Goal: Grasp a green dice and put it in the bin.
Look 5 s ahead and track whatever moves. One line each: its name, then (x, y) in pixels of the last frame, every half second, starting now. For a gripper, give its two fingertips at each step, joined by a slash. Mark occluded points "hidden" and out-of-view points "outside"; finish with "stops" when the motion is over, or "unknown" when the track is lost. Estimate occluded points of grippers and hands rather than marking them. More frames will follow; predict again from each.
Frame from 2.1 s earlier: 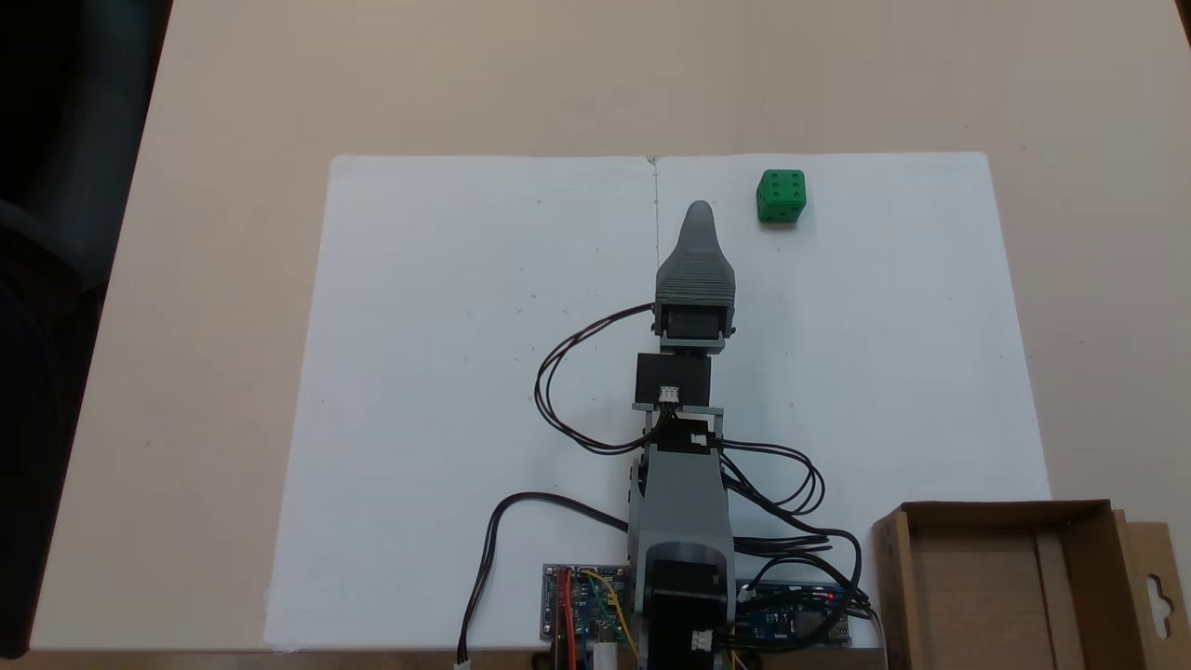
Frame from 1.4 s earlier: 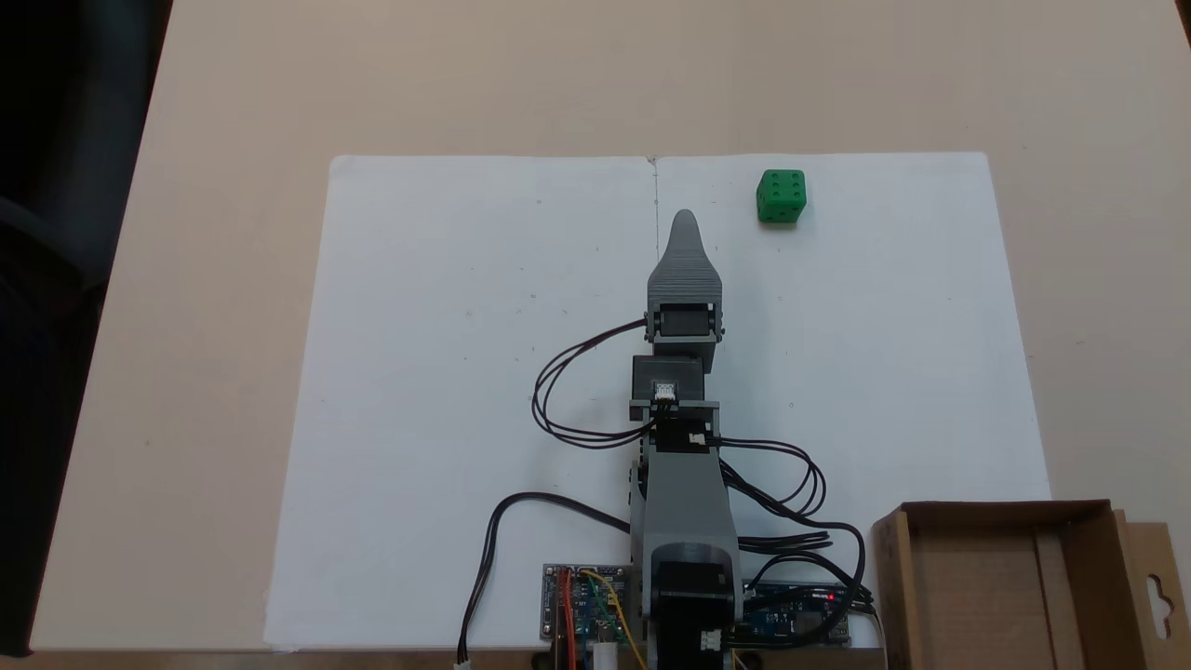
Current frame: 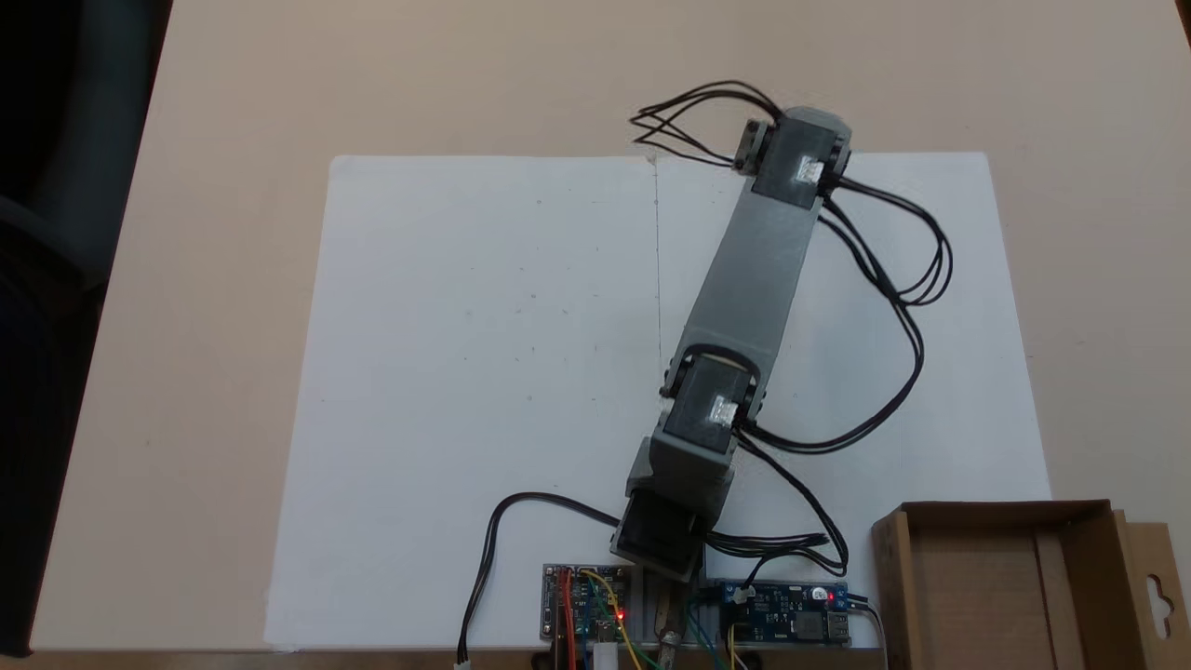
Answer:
gripper: (847, 28)/(818, 96) (907, 39)/(863, 98) (907, 65)/(855, 111) (879, 68)/(831, 114) (846, 79)/(802, 125) (835, 103)/(794, 145) (839, 91)/(798, 134) (838, 93)/(797, 136) (847, 92)/(805, 135) (828, 112)/(805, 134) (890, 74)/(863, 99)

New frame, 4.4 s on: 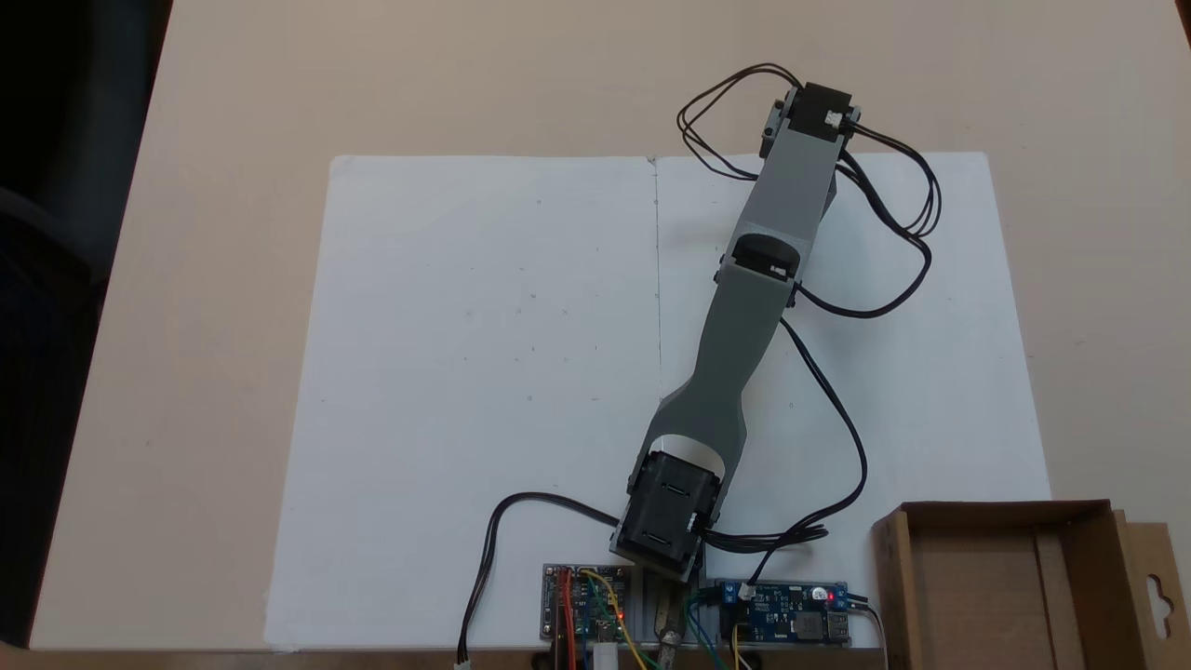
gripper: (829, 111)/(805, 134) (844, 101)/(821, 124) (1049, 106)/(1015, 137) outside outside outside/(1153, 615) outside/(1110, 611) outside/(1168, 606) outside outside/(922, 47) (698, 96)/(689, 163)

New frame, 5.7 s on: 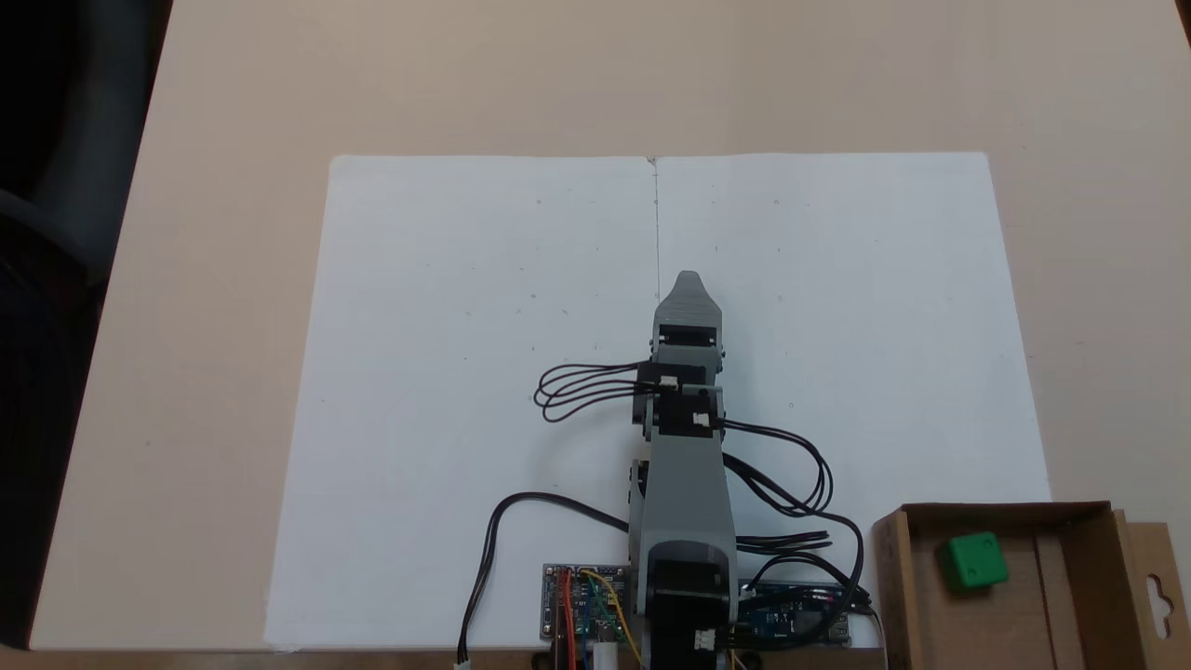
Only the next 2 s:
gripper: (687, 212)/(679, 261) (691, 215)/(683, 248) (699, 209)/(687, 228) (704, 221)/(692, 220) (705, 238)/(693, 222)

